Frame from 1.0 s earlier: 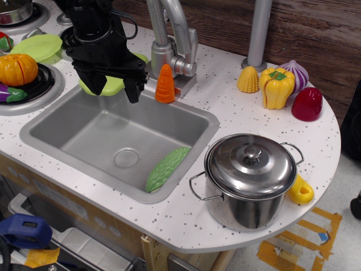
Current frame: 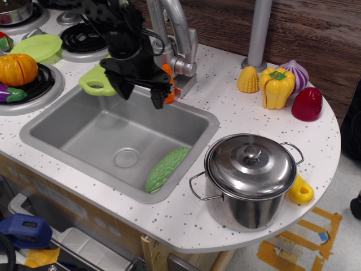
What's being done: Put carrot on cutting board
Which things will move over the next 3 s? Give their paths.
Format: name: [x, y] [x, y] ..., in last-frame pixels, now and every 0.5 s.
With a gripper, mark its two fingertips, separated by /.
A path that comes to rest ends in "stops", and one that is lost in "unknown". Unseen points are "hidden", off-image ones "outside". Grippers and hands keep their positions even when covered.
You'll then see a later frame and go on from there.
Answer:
orange toy carrot: [165, 85] [165, 85] [165, 85] [162, 85] [127, 74] [103, 64] [105, 62]
black robot gripper: [125, 99]/[159, 108] [138, 94]/[169, 104] [147, 91]/[177, 100] [150, 94]/[171, 100] [115, 82]/[137, 89] [90, 71]/[111, 79] [92, 68]/[112, 76]

